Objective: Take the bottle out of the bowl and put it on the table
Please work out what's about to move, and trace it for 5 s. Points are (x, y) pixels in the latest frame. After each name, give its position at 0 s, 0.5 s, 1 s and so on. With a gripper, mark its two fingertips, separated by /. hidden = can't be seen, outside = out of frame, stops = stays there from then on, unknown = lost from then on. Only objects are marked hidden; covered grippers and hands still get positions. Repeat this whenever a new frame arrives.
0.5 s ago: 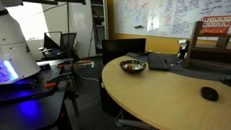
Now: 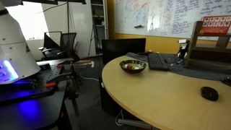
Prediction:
small white bottle with colorful label: (132, 68) (132, 68) (132, 68) (132, 68) (132, 68) (132, 68) (133, 67) (135, 65) (144, 59) (148, 71) (148, 81)
gripper: outside outside/(93, 4) (109, 19)/(115, 18) (121, 39)/(129, 36) (128, 54)/(134, 50) (134, 64)/(138, 60) (134, 69)/(138, 67) (137, 68)/(138, 67) (149, 56)/(151, 55) (149, 75)/(153, 74) (150, 82)/(155, 79)

